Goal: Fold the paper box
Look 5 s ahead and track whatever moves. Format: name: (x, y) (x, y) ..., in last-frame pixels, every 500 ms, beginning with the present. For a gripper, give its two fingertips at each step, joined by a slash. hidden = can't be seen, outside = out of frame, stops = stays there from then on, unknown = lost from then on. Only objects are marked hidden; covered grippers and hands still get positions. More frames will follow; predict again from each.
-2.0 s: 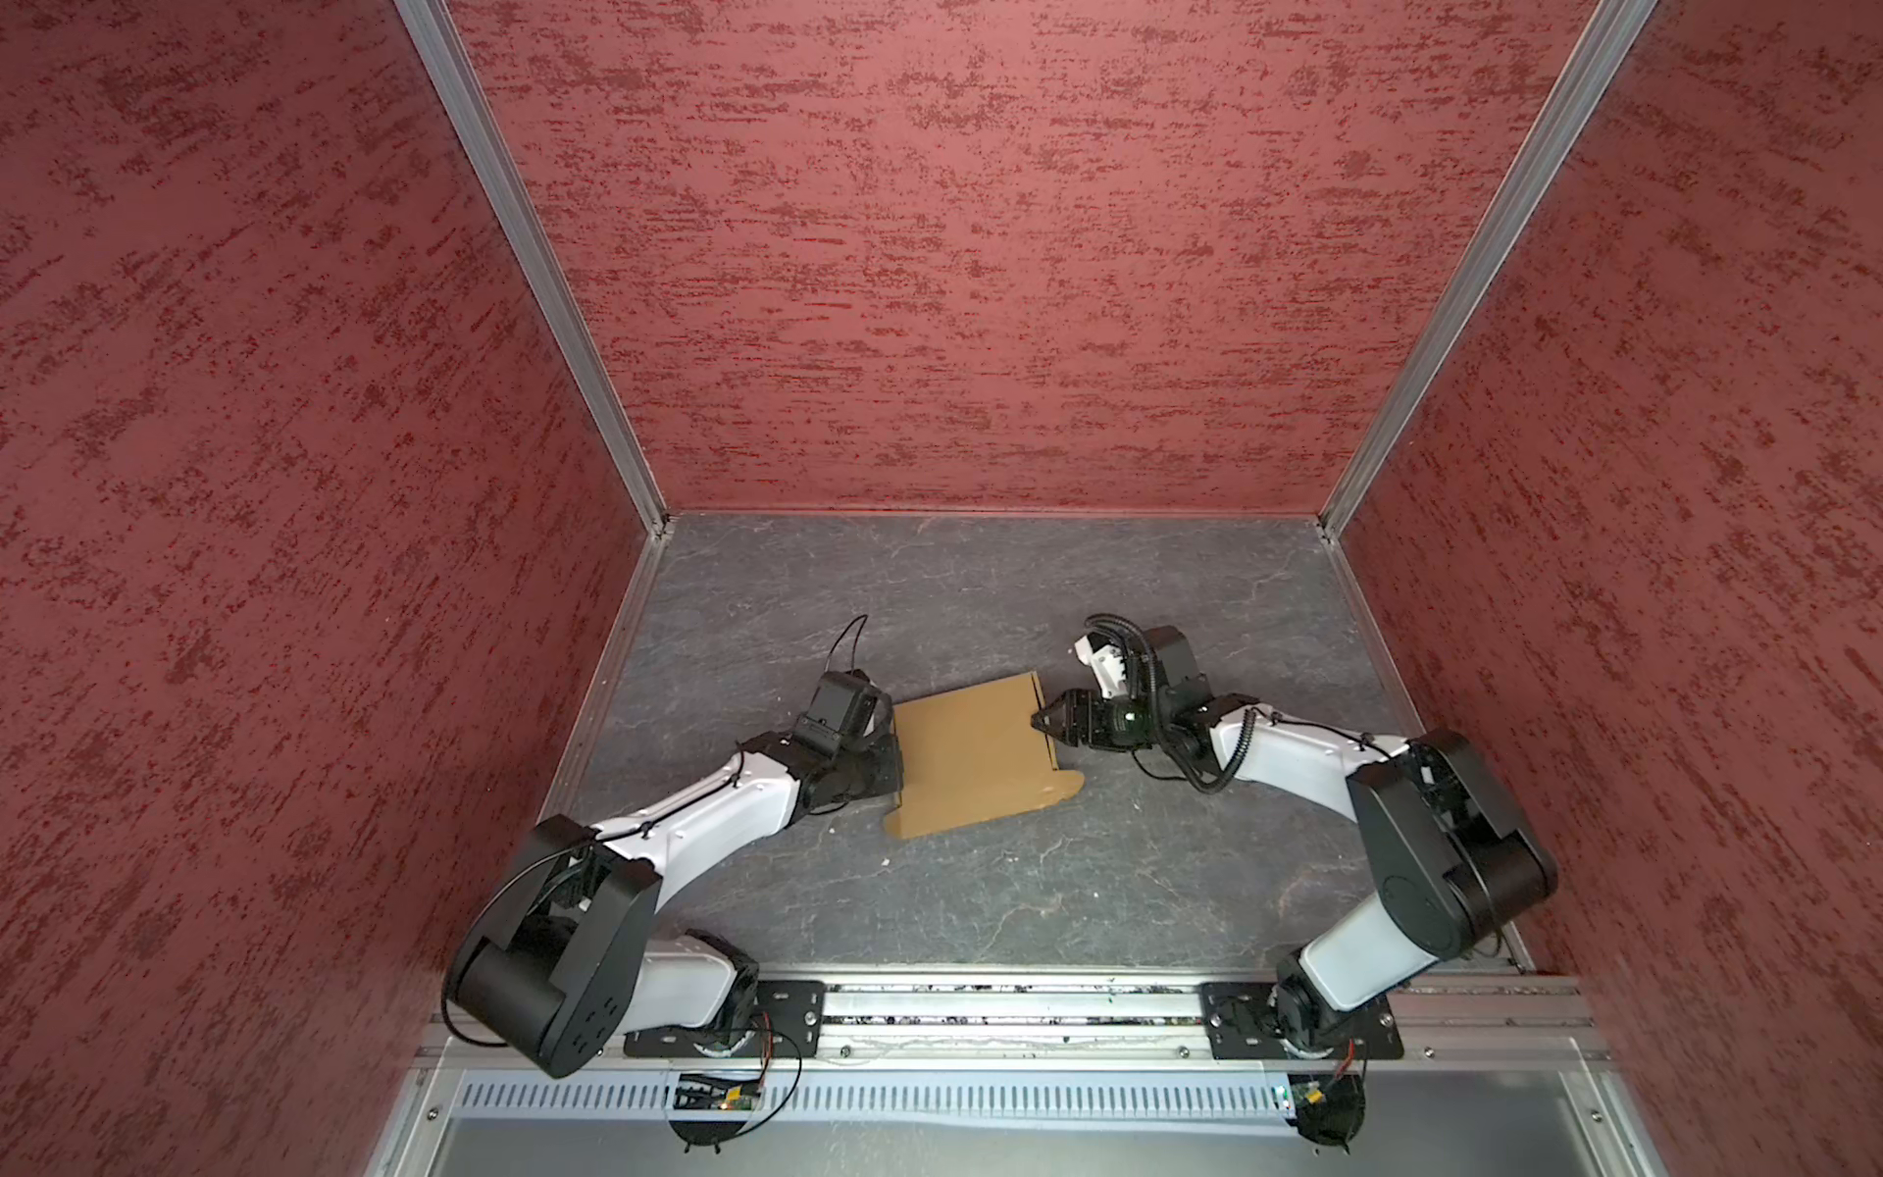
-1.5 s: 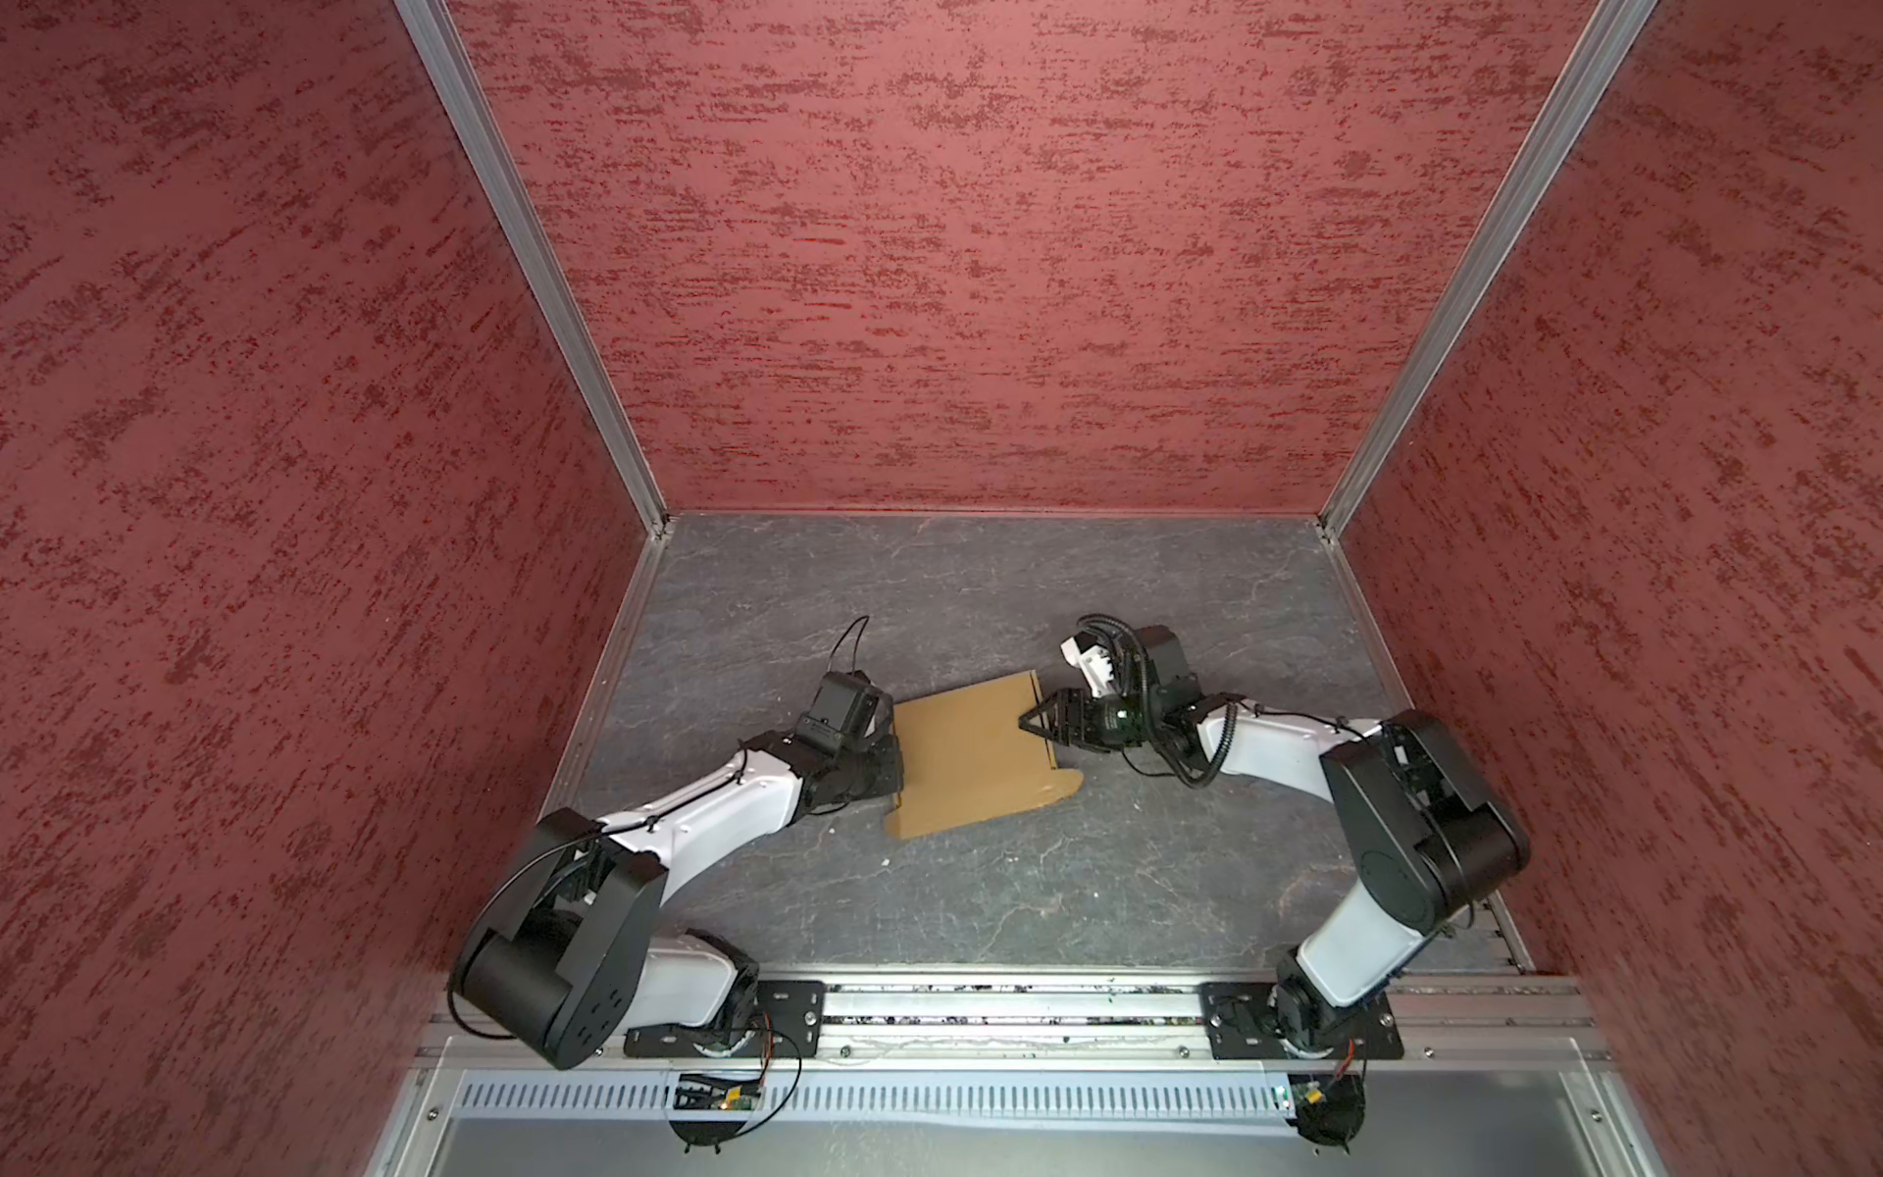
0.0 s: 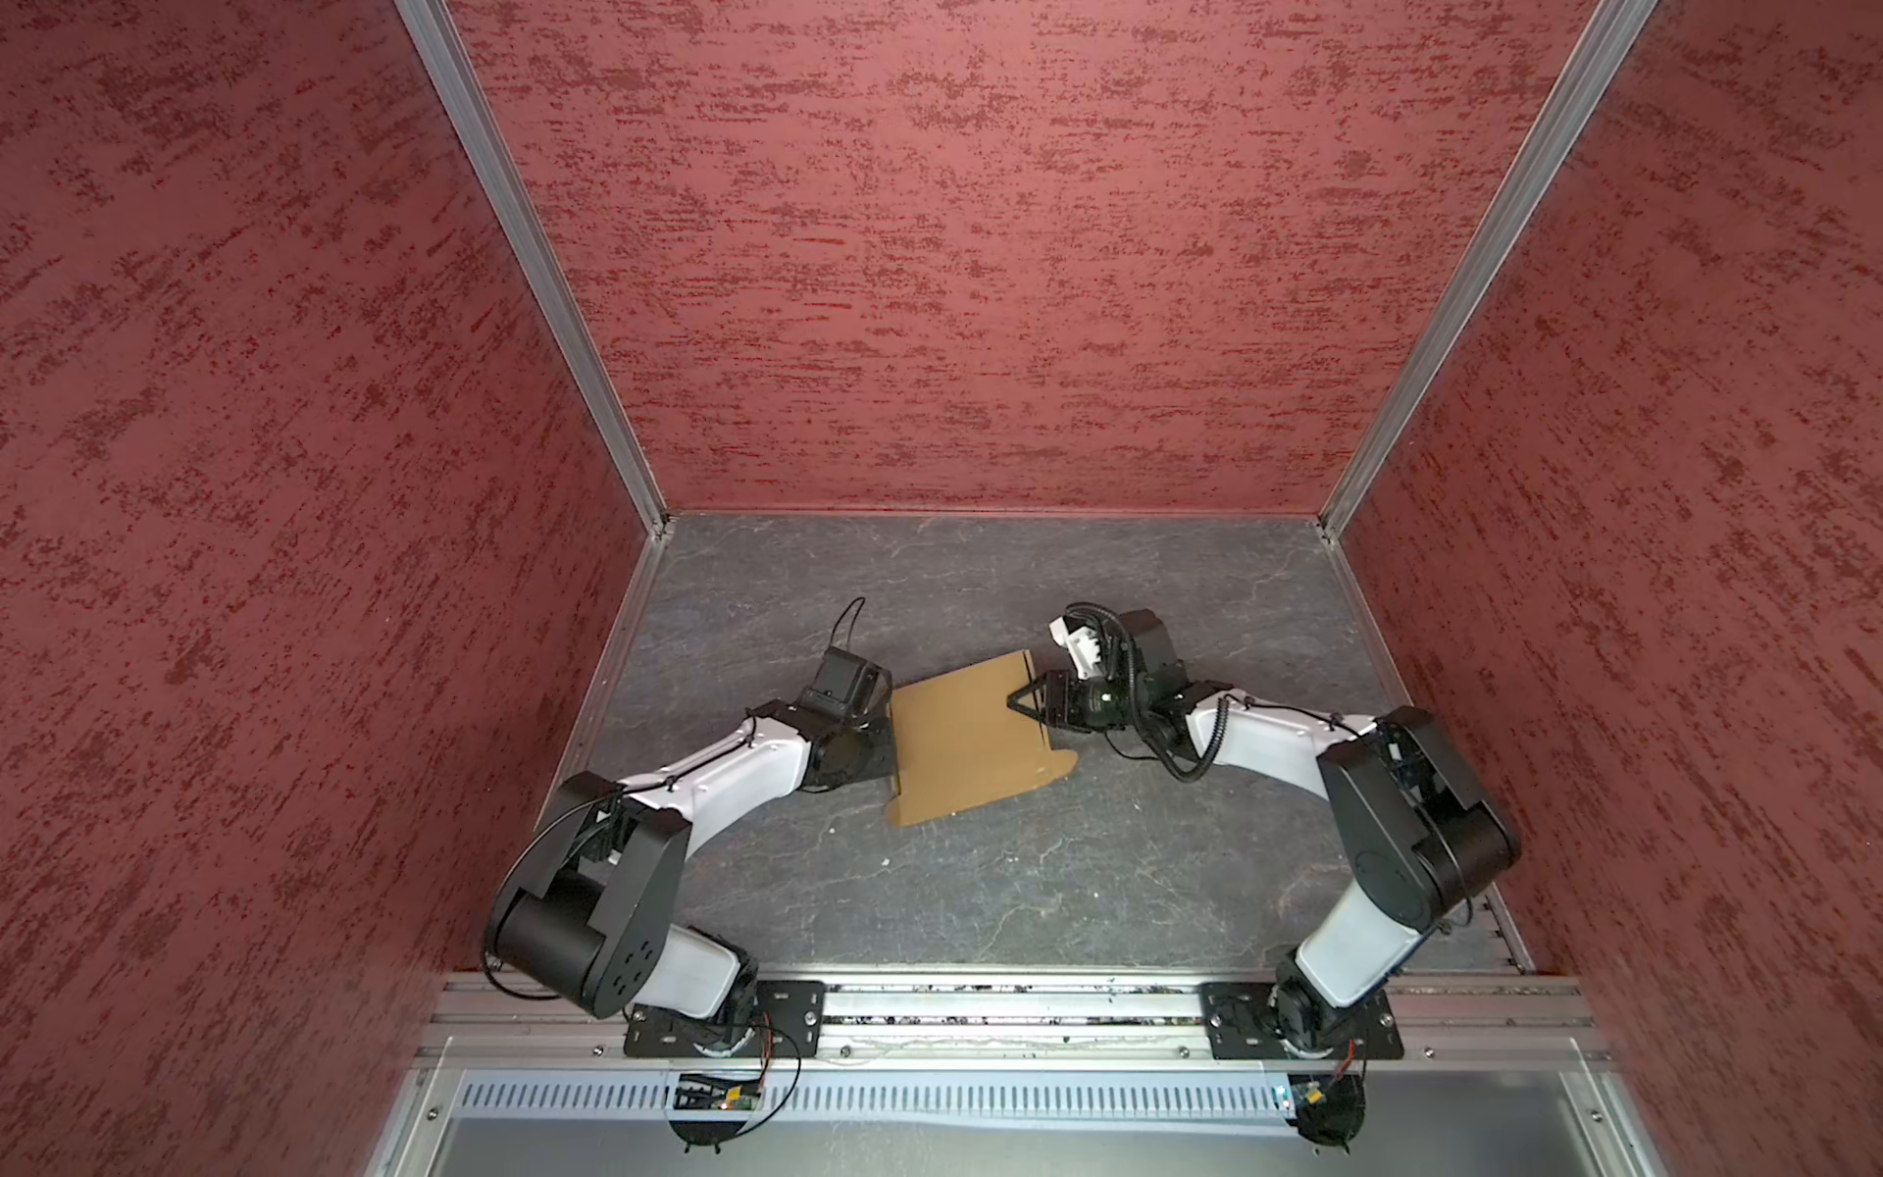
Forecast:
brown cardboard box: (974, 739) (978, 731) (983, 723) (986, 718) (986, 718) (994, 718) (994, 712) (997, 708) (1011, 666) (1041, 628) (1052, 614)
robot's left gripper: (866, 760)/(898, 754) (849, 680)/(890, 666) (823, 713)/(863, 695) (866, 737)/(875, 733) (900, 737)/(906, 735) (911, 728)/(916, 726) (916, 721)/(920, 719) (899, 715)/(921, 707) (846, 613)/(898, 600) (892, 600)/(921, 590) (951, 615)/(970, 614)
robot's right gripper: (1008, 702)/(1025, 707) (1013, 689)/(1029, 692) (1025, 674)/(1040, 677) (1026, 677)/(1041, 681) (1023, 678)/(1040, 682) (1009, 690)/(1031, 696) (1002, 683)/(1022, 692) (1007, 679)/(1022, 686) (1029, 644)/(1043, 651) (1075, 593)/(1083, 599) (1087, 582)/(1091, 587)

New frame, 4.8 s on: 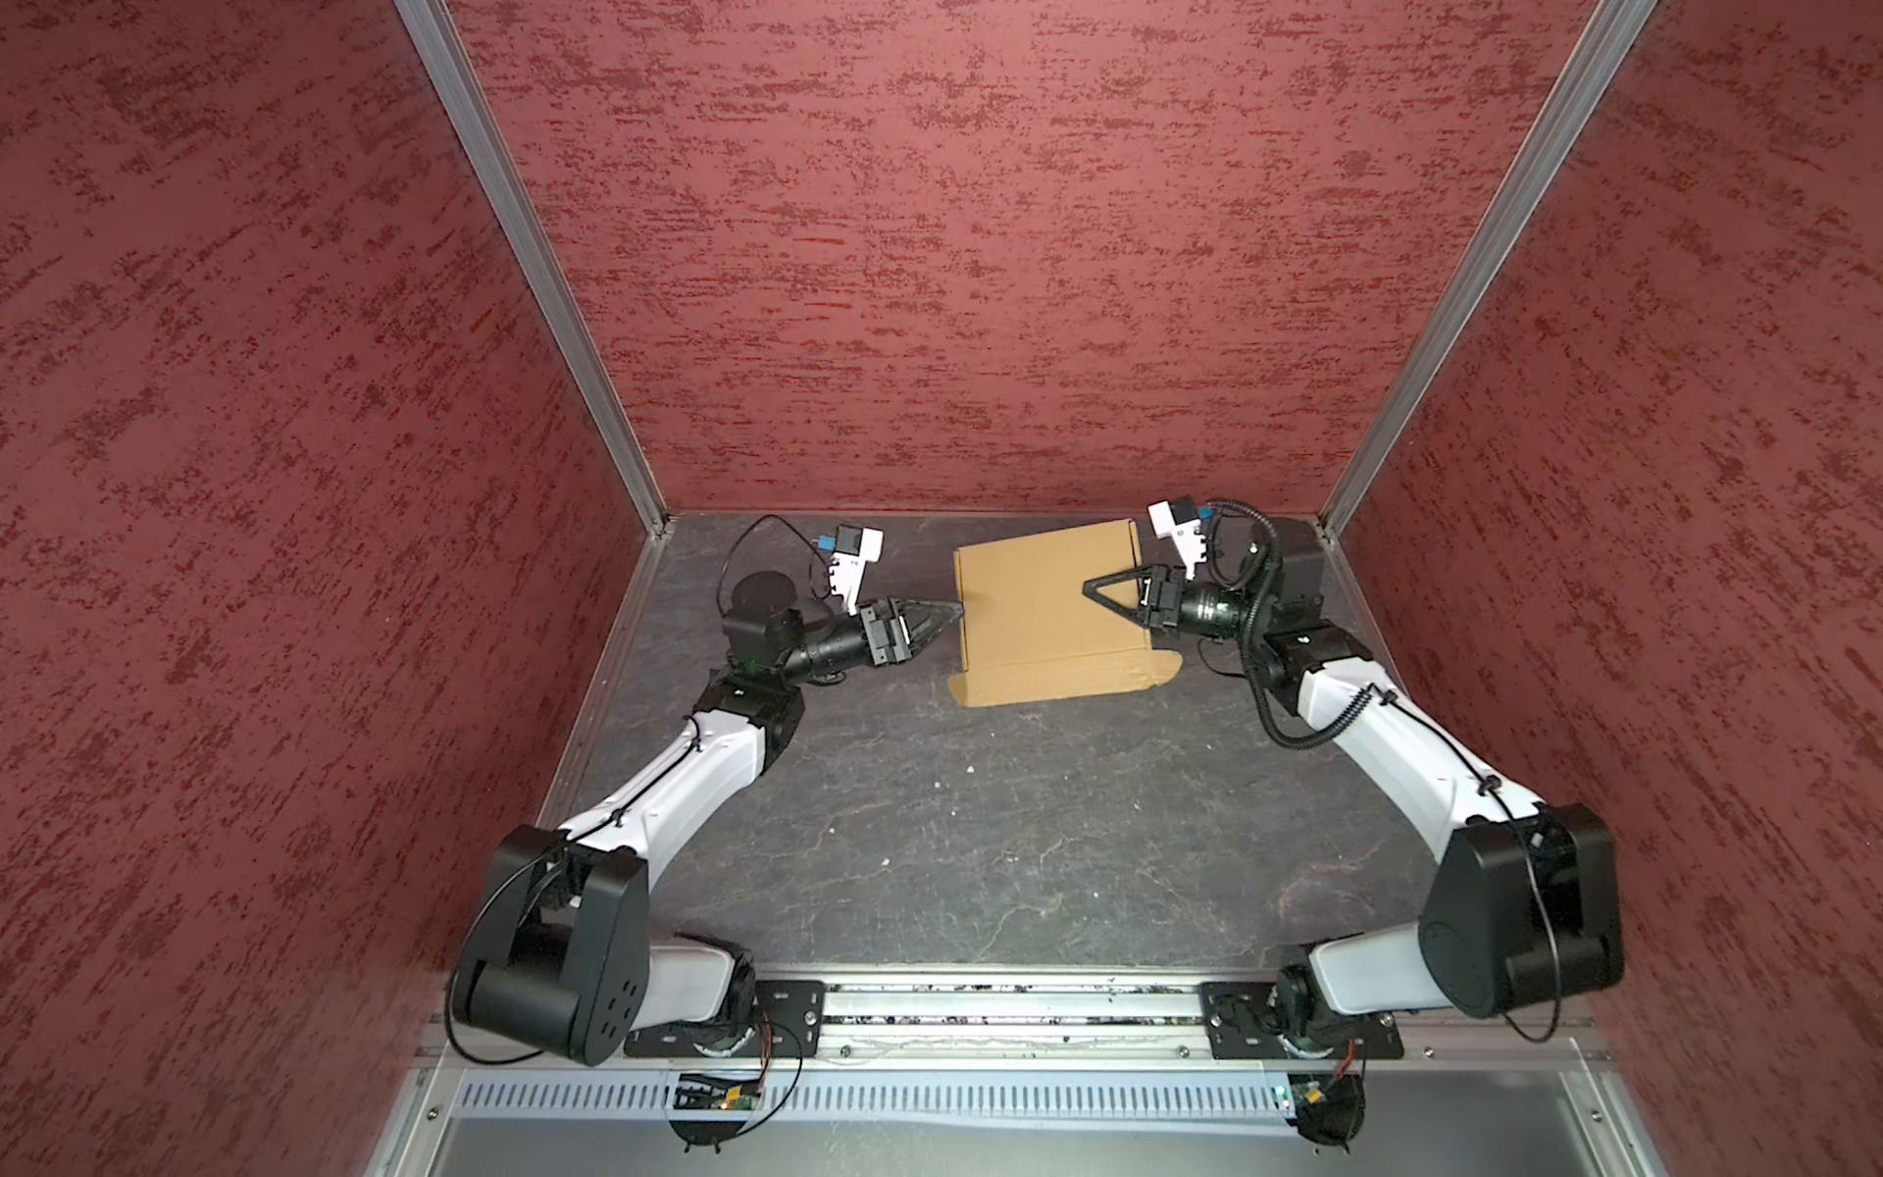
brown cardboard box: (1053, 615) (1050, 612) (1050, 606) (1050, 600) (1050, 594) (1048, 591) (1027, 589) (988, 583) (950, 616) (939, 641) (955, 644)
robot's left gripper: (939, 609)/(960, 608) (973, 617)/(991, 618) (1003, 611)/(1011, 614) (1012, 601)/(1016, 605) (1016, 592)/(1018, 593) (1016, 587)/(1017, 586) (993, 586)/(994, 583) (952, 584)/(952, 572) (919, 628)/(918, 602) (903, 660)/(900, 630) (913, 677)/(912, 646)
robot's right gripper: (1087, 585)/(1092, 591) (1087, 580)/(1089, 584) (1087, 573)/(1088, 577) (1087, 570)/(1086, 573) (1085, 563)/(1084, 567) (1084, 561)/(1083, 564) (1077, 561)/(1077, 567) (1096, 552)/(1103, 558) (1118, 542)/(1139, 529) (1102, 636)/(1124, 601) (1089, 638)/(1102, 589)

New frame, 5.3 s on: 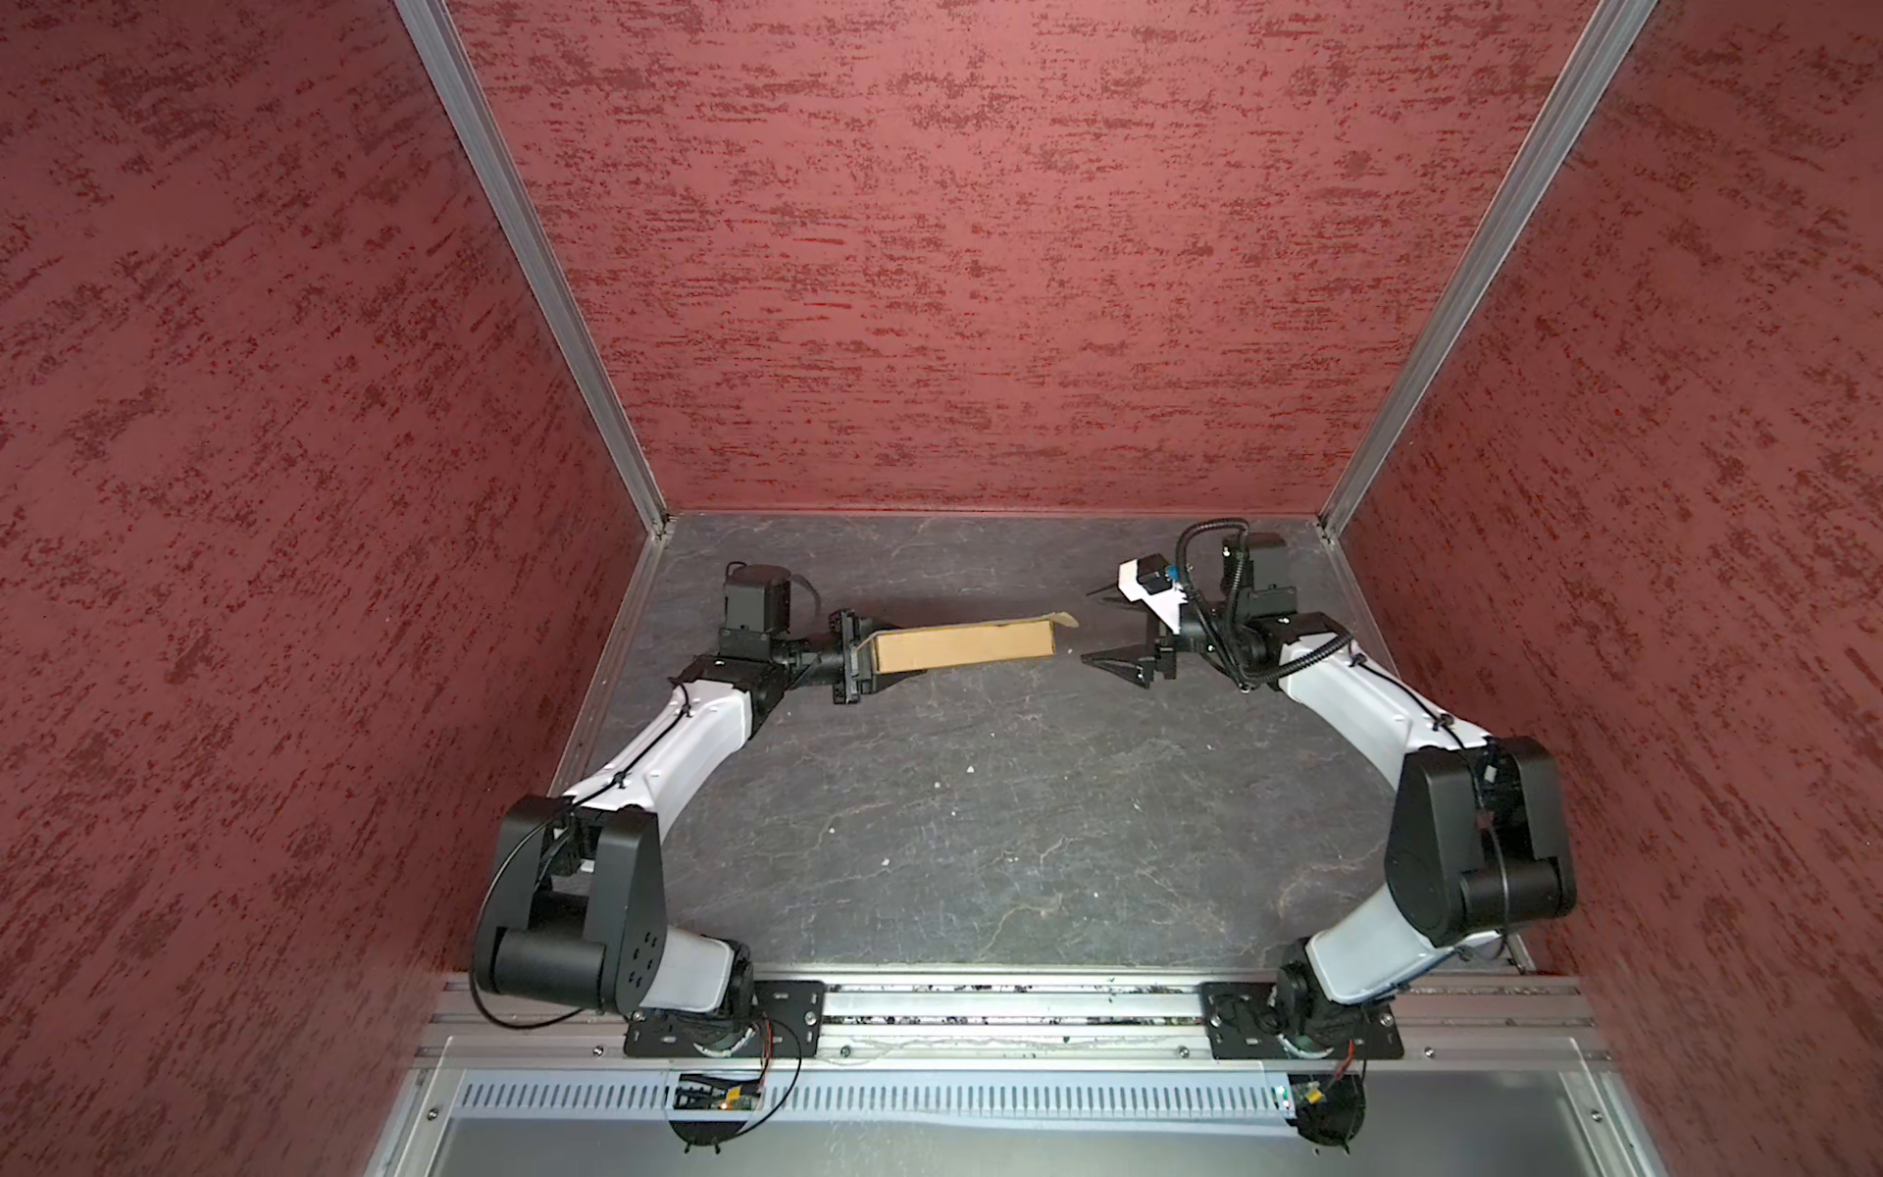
brown cardboard box: (965, 644) (989, 641) (999, 646) (1010, 650) (1019, 654) (1030, 653) stops
robot's left gripper: (925, 668)/(923, 636) (949, 666)/(947, 635) (964, 668)/(963, 637) (967, 665)/(966, 633) (977, 669)/(977, 636) (987, 665)/(988, 633) stops
robot's right gripper: (1084, 655)/(1089, 599) (1080, 677)/(1078, 616) stops

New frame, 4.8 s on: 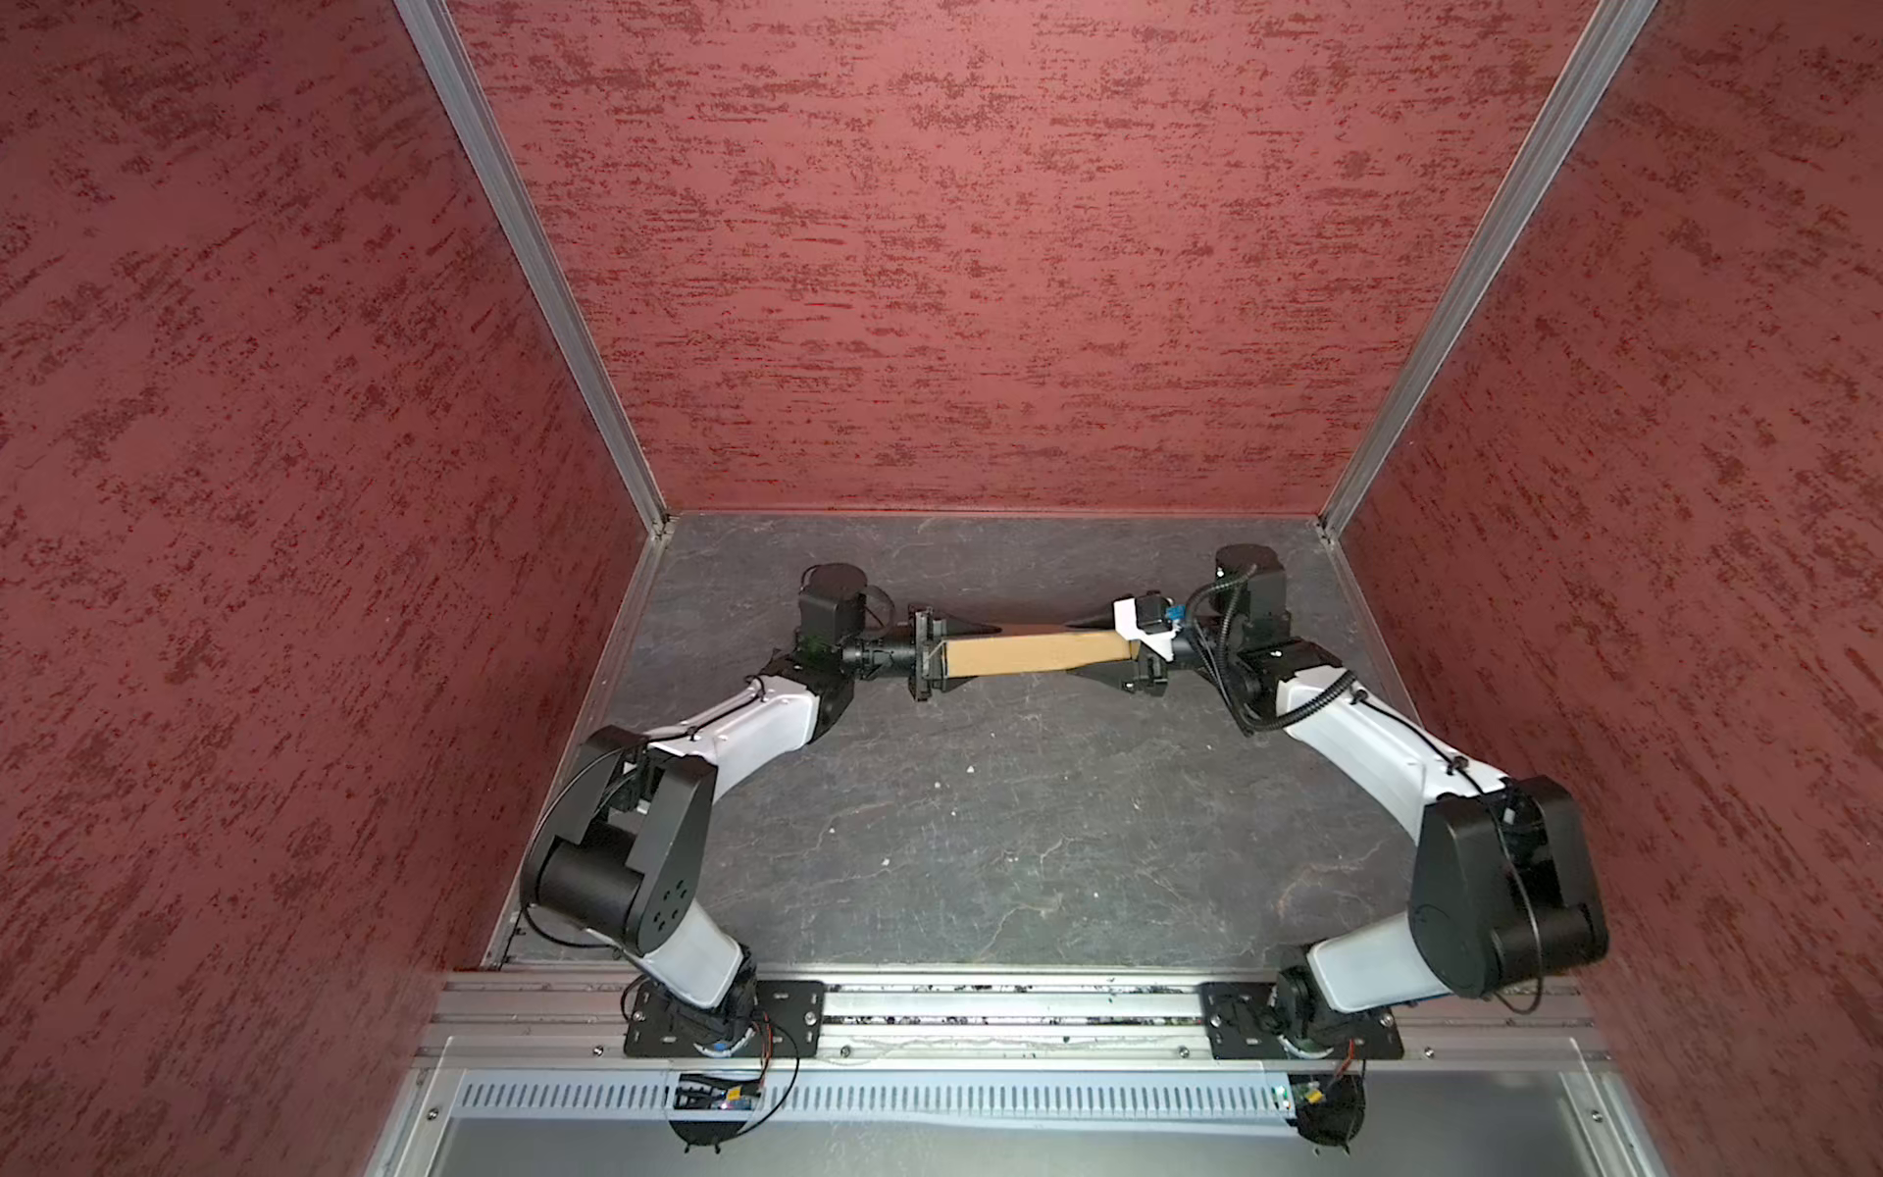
brown cardboard box: (1041, 650) (1041, 650) (1045, 647) (1044, 641) (1042, 637) (1050, 630) (1033, 642) (1001, 663) (983, 682) (980, 696) (980, 709)
robot's left gripper: (998, 663)/(998, 632) (998, 664)/(999, 633) (1001, 656)/(1002, 625) (997, 655)/(998, 618) (988, 654)/(988, 615) (903, 626)/(896, 589) (860, 634)/(856, 598) (839, 638)/(844, 614) (796, 609)/(818, 597) (846, 633)/(872, 633) (879, 652)/(903, 655)
robot's right gripper: (1069, 664)/(1069, 622) (1070, 664)/(1069, 626) (1073, 661)/(1073, 624) (1073, 659)/(1073, 624) (1074, 656)/(1074, 623) (1081, 648)/(1082, 617) (1068, 649)/(1070, 621) (1034, 667)/(1035, 642) (1010, 684)/(1013, 660) (1002, 707)/(1005, 684) (1001, 716)/(1005, 693)

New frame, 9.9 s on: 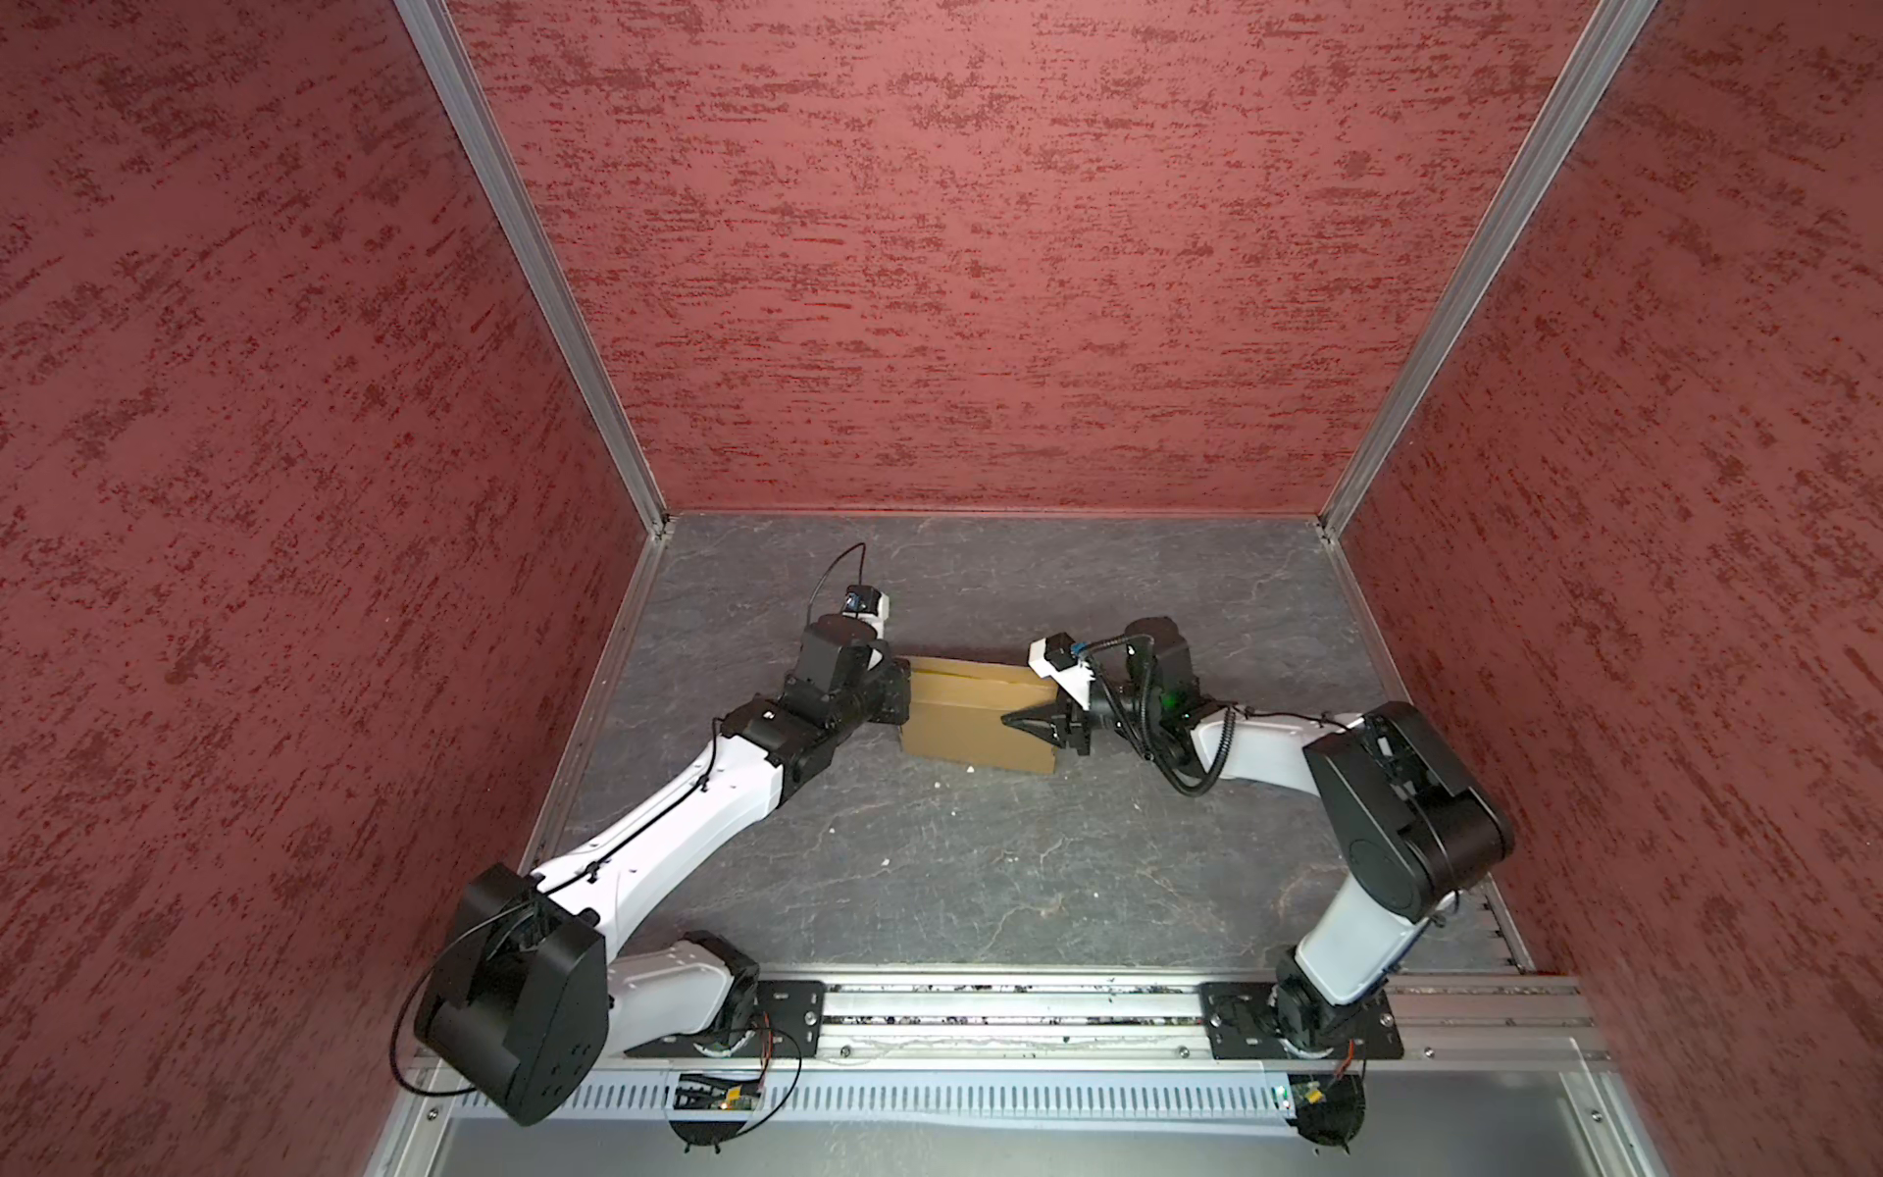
brown cardboard box: (980, 712) (980, 712) (980, 712) (982, 714) (983, 717) (986, 732) (989, 744) (987, 747) (984, 753) stops
robot's left gripper: (901, 669)/(901, 669) (902, 669)/(902, 669) (902, 668)/(903, 668) (904, 668)/(904, 668) (905, 669)/(905, 669) (909, 678)/(910, 678) (912, 688)/(912, 688) (909, 692)/(909, 692) (907, 696)/(907, 696) (901, 705)/(901, 706) (890, 716)/(891, 716)
robot's right gripper: (1002, 717)/(1006, 694) (1002, 716)/(1007, 694) (1003, 716)/(1007, 693) (1004, 719)/(1011, 690) (1005, 725)/(1015, 687) (1009, 732)/(1021, 687) (1016, 727)/(1027, 687) (1018, 723)/(1030, 680) (1034, 695)/(1049, 653) (1054, 669)/(1073, 631) (1073, 622)/(1095, 605)

